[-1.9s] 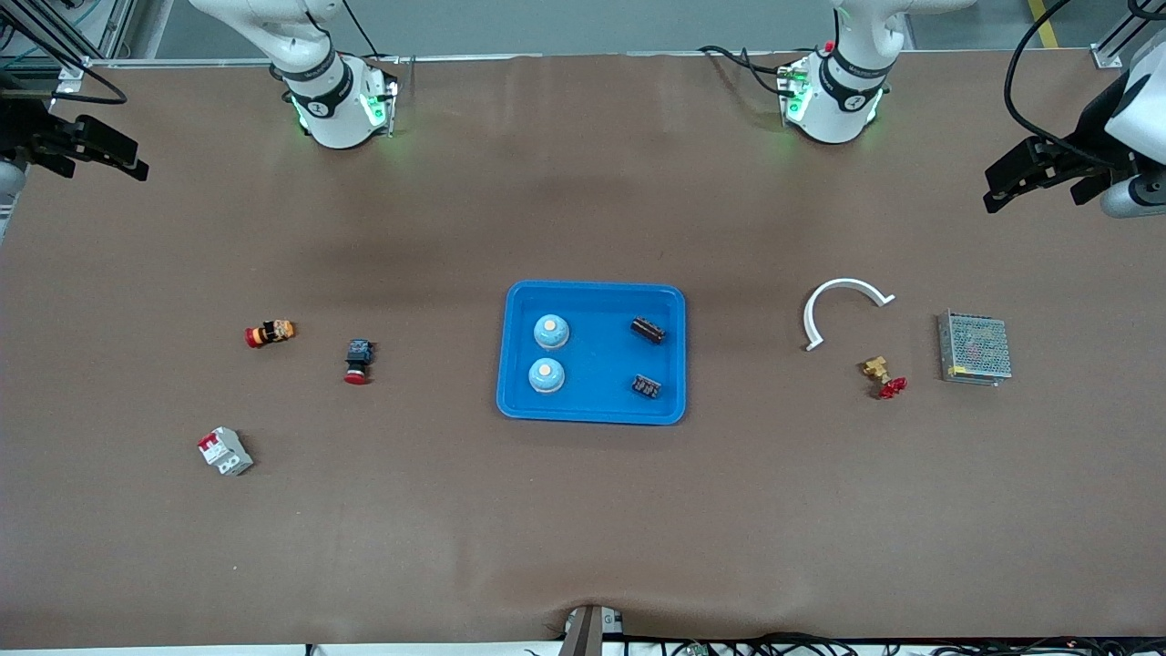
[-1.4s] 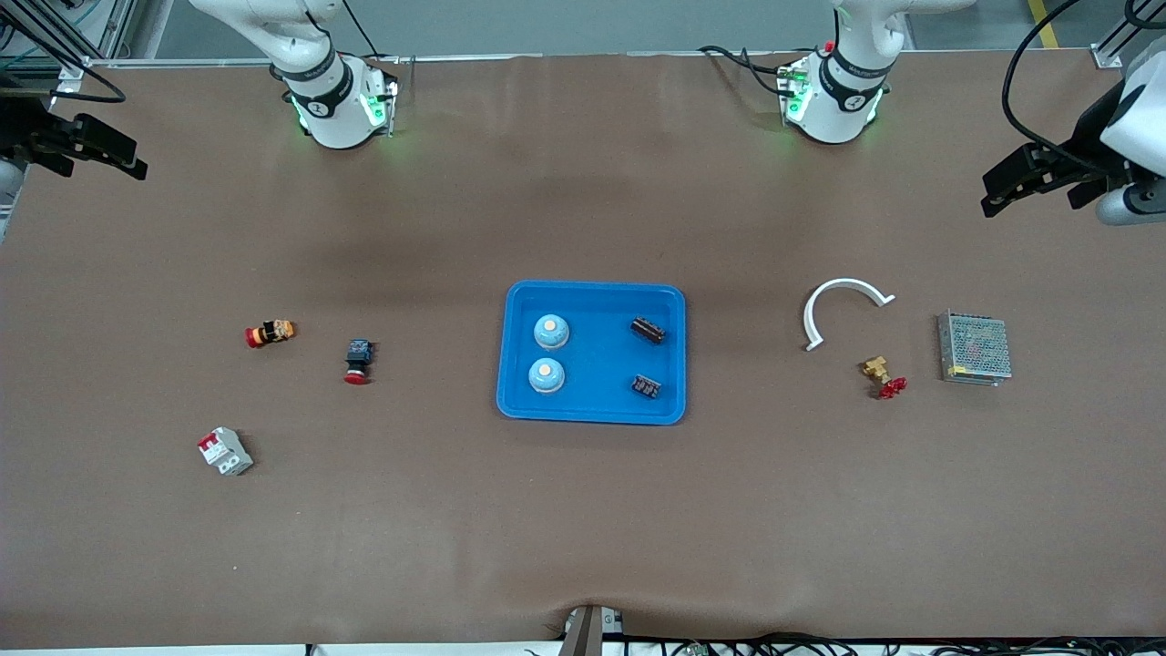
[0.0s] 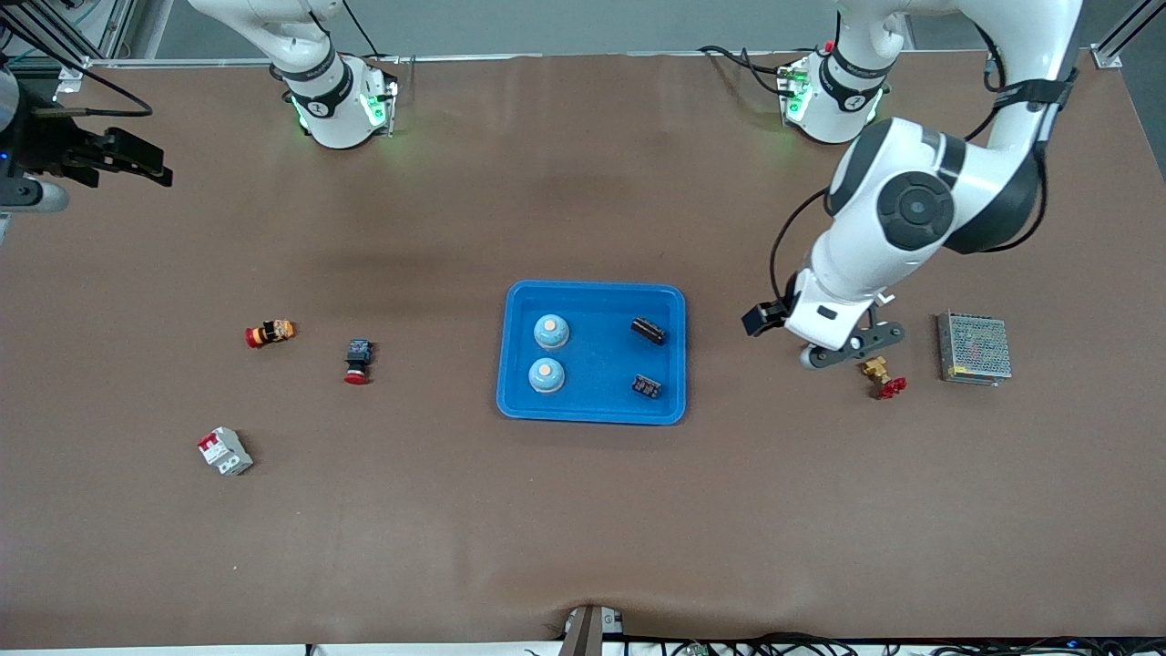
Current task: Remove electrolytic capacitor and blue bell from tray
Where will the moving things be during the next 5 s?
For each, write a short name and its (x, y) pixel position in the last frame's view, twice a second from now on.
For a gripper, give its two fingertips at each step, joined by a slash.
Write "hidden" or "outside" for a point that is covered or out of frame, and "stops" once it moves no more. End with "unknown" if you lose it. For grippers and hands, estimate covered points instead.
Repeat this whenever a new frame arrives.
dark brown electrolytic capacitor: (649, 330) (649, 330) (649, 330) (649, 330) (649, 330) (649, 330) (649, 330) (650, 339) (700, 358) (772, 370) (858, 371)
robot's left gripper: (758, 330)/(811, 312) (704, 331)/(750, 306) (671, 343)/(708, 312) (647, 343)/(676, 312) (638, 343)/(658, 315) (642, 339)/(656, 319) (645, 336)/(653, 324) (646, 347)/(655, 335) (690, 364)/(701, 351) (763, 373)/(776, 360) (865, 371)/(880, 362)
robot's right gripper: (101, 180)/(169, 179) (139, 226)/(207, 220) (219, 284)/(280, 276) (337, 313)/(396, 313) (384, 321)/(441, 320) (434, 319)/(489, 317) (462, 317)/(516, 313) (490, 320)/(542, 318) (498, 324)/(548, 321) (517, 322)/(565, 321) (522, 325)/(569, 324)

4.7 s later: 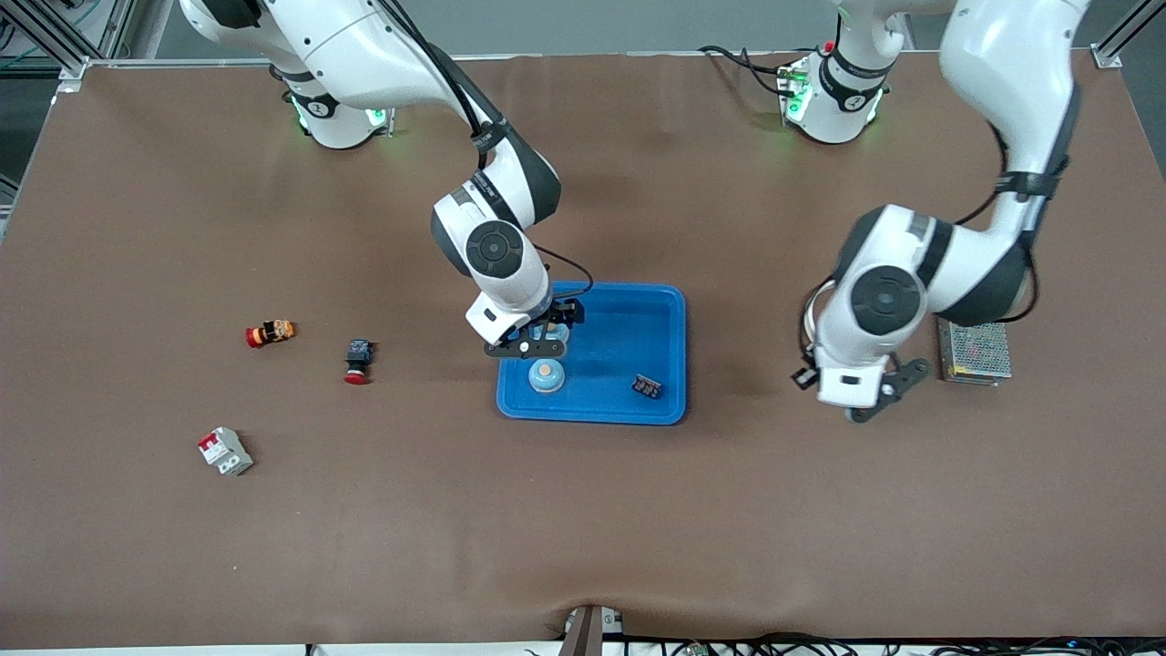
blue bell: (550, 332) (550, 332) (550, 332) (550, 332) (550, 332) (550, 332) (549, 333) (521, 335) (435, 354) (335, 383) (283, 410)
dark brown electrolytic capacitor: (814, 374) (896, 370) (936, 363) (931, 356) (917, 355) (909, 355) (907, 355) hidden hidden (907, 355) (907, 355)
robot's left gripper: (813, 373)/(827, 362) (899, 369)/(916, 362) (934, 369)/(951, 365) (921, 356)/(938, 353) (912, 353)/(928, 350) (904, 359)/(920, 356) (896, 359)/(933, 353) (895, 356)/(938, 350) (845, 364)/(887, 350) (766, 386)/(803, 360) (702, 395)/(739, 360)
robot's right gripper: (520, 324)/(567, 323) (523, 324)/(570, 322) (526, 329)/(572, 327) (527, 332)/(573, 330) (528, 331)/(574, 329) (534, 332)/(569, 330) (535, 333)/(568, 331) (514, 330)/(549, 329) (412, 348)/(450, 341) (314, 388)/(351, 370) (243, 425)/(276, 398)

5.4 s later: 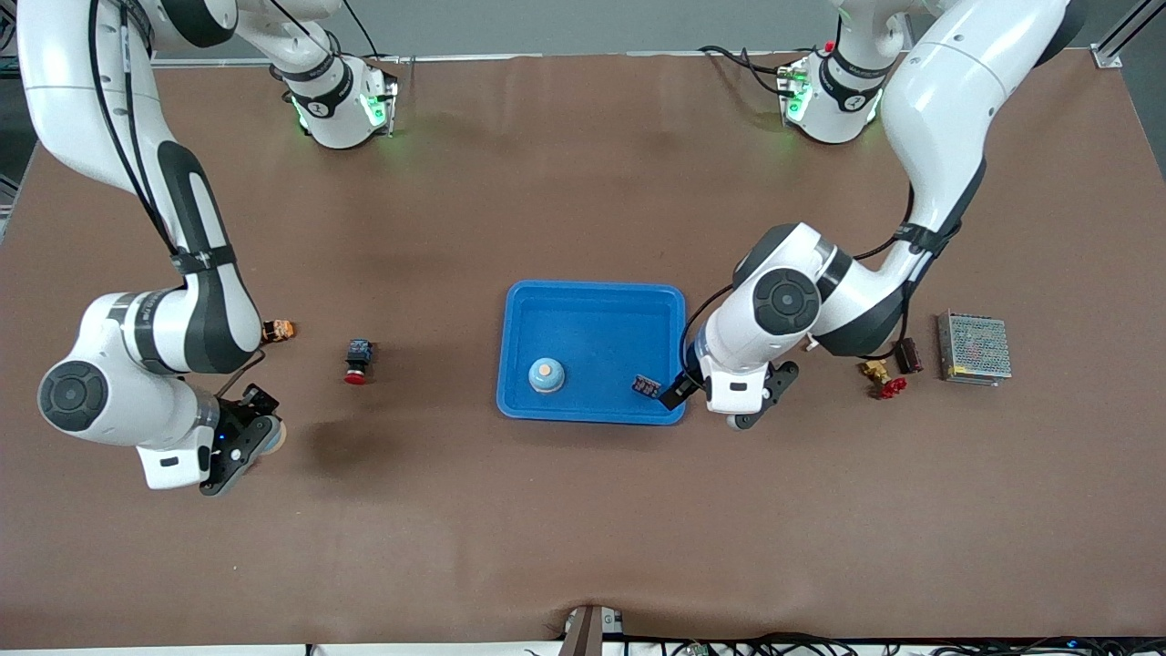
blue bell: (266, 434) (277, 439) (286, 441) (289, 441) (291, 441) (291, 441) (291, 441) (291, 441) hidden (291, 441) (291, 441)
short black electrolytic capacitor: (647, 386) (647, 386) (647, 386) (647, 386) (647, 386) (647, 386) (647, 386) (649, 393) (675, 395) (720, 400) (760, 399)
robot's left gripper: (670, 396)/(704, 361) (650, 393)/(678, 361) (647, 390)/(673, 359) (644, 389)/(667, 357) (638, 392)/(655, 363) (637, 395)/(651, 370) (639, 389)/(647, 375) (641, 397)/(649, 382) (669, 400)/(680, 385) (711, 403)/(724, 389) (767, 401)/(780, 387)
robot's right gripper: (247, 451)/(273, 420) (260, 456)/(283, 426) (269, 457)/(292, 427) (272, 458)/(294, 429) (274, 460)/(296, 431) (272, 463)/(300, 428) (274, 461)/(308, 422) (294, 437)/(337, 409) (329, 414)/(379, 403) (397, 386)/(448, 389) (437, 373)/(487, 382)

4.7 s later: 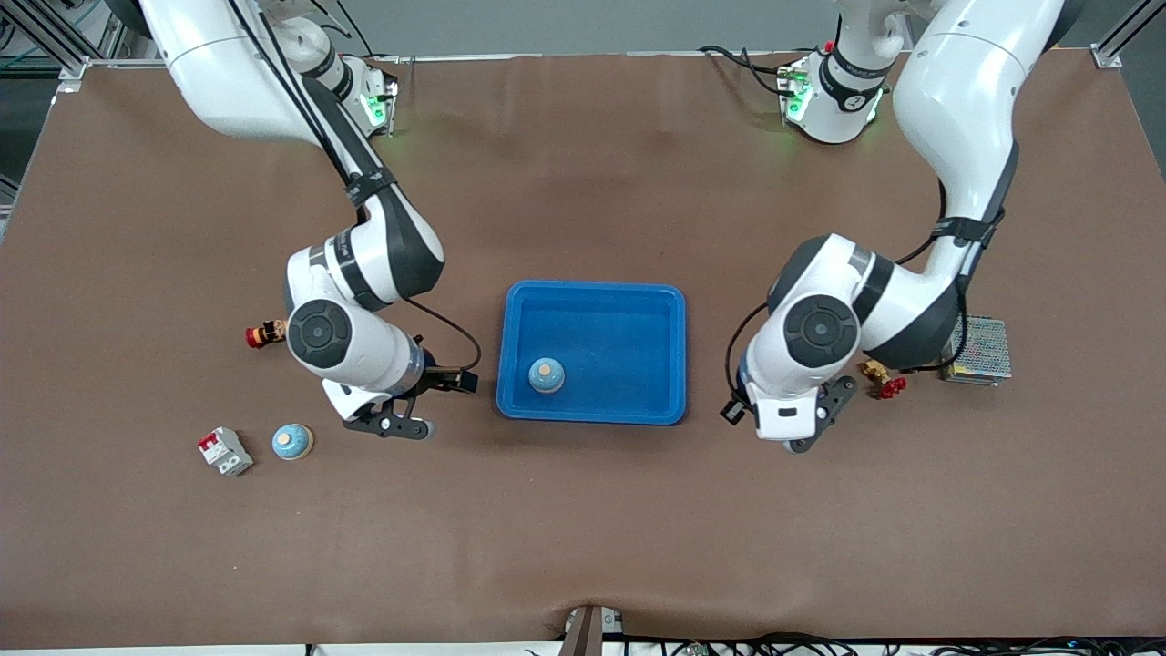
short black electrolytic capacitor: (741, 403) (775, 396) (809, 389) (843, 383) (845, 379) (840, 379) stops
robot's left gripper: (736, 402)/(749, 388) (796, 401)/(809, 387) (836, 392)/(850, 379) (836, 382)/(849, 371) (837, 384)/(850, 373) (837, 384)/(849, 373) (824, 382)/(839, 370) (832, 404)/(867, 373) (843, 414)/(883, 381) (881, 406)/(930, 374) (923, 382)/(983, 355)
robot's right gripper: (415, 380)/(466, 386) (461, 366)/(510, 378) (481, 364)/(528, 379) (503, 361)/(548, 377) (518, 360)/(562, 376) (521, 362)/(564, 377) (522, 364)/(564, 380) (524, 365)/(566, 380) (532, 365)/(566, 377) stops

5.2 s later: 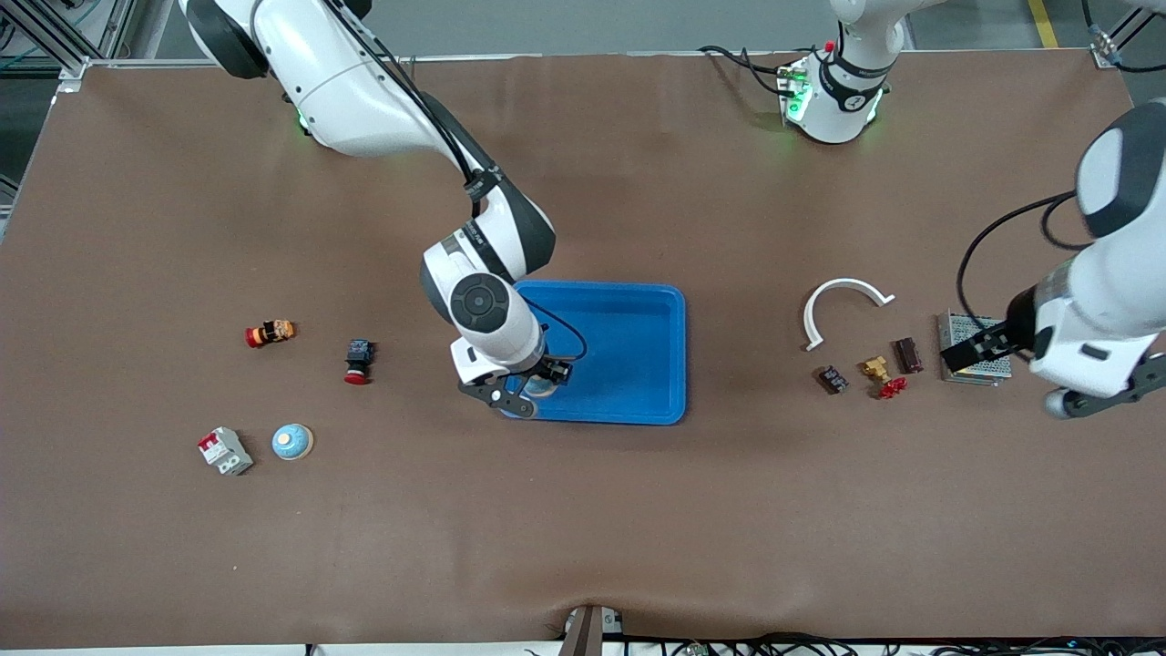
blue bell: (539, 379) (487, 396) (416, 418) (360, 432) (361, 426) (376, 411) (384, 401) (393, 391) (400, 386) stops
robot's left gripper: (952, 361)/(1015, 336) (1006, 297)/(1080, 280) (1009, 237)/(1084, 225) (1003, 233)/(1079, 224) (1000, 237)/(1077, 230) (999, 238)/(1075, 231) (997, 246)/(1073, 239) stops
robot's right gripper: (524, 367)/(555, 378) (473, 383)/(507, 392) (394, 410)/(431, 409) (325, 438)/(361, 424) (342, 427)/(375, 413) (357, 409)/(388, 396) (373, 392)/(404, 378) (376, 386)/(405, 373) (380, 388)/(409, 375) stops

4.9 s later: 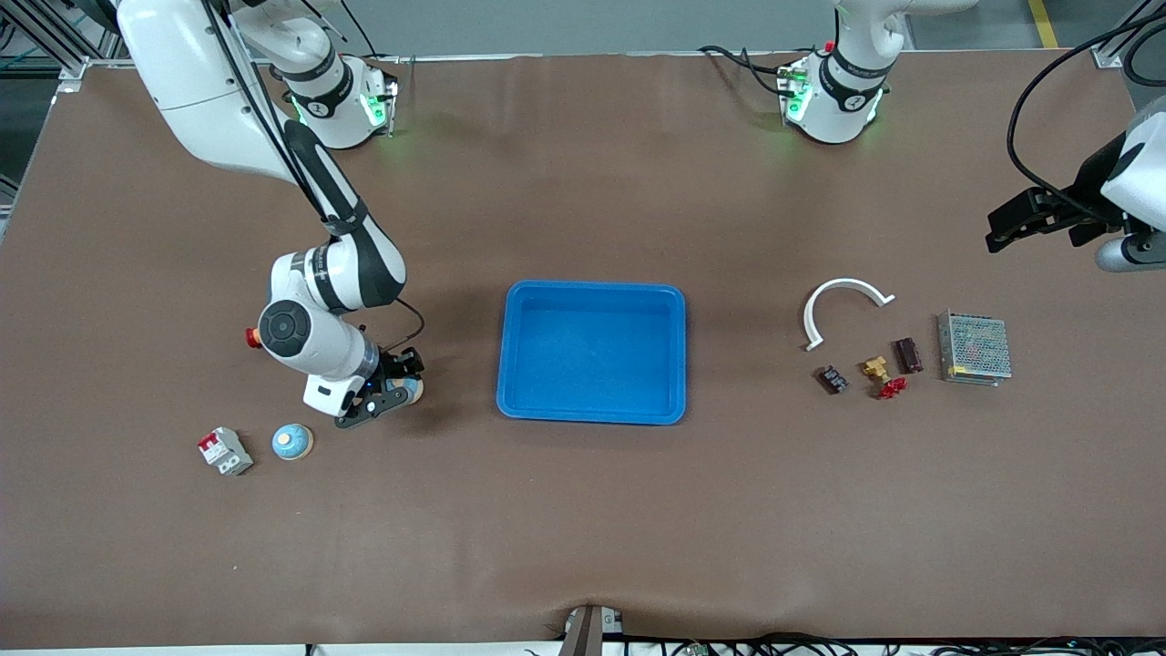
robot's right gripper: (385, 388)/(414, 375) (376, 391)/(419, 372) (367, 366)/(415, 352) (305, 272)/(364, 257) (198, 181)/(269, 172) (101, 165)/(172, 160) (69, 170)/(141, 167) (40, 164)/(114, 164) stops

